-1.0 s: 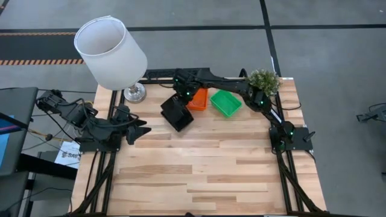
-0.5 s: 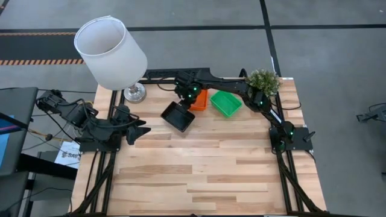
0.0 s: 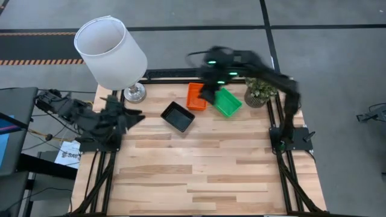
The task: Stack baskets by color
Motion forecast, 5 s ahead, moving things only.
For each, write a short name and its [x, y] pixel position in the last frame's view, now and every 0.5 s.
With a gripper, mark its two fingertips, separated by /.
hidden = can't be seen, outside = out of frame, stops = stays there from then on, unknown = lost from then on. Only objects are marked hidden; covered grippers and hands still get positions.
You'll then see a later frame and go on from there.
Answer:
robot's left gripper: [143, 113]/[146, 118] [134, 105]/[136, 114] [127, 111]/[123, 120] [142, 128]/[139, 137] [148, 139]/[144, 150] stops
robot's right gripper: [197, 99]/[198, 94] [258, 107]/[256, 99] [256, 124]/[253, 117] [252, 135]/[248, 129] [250, 147]/[247, 139] [246, 149]/[243, 142] stops

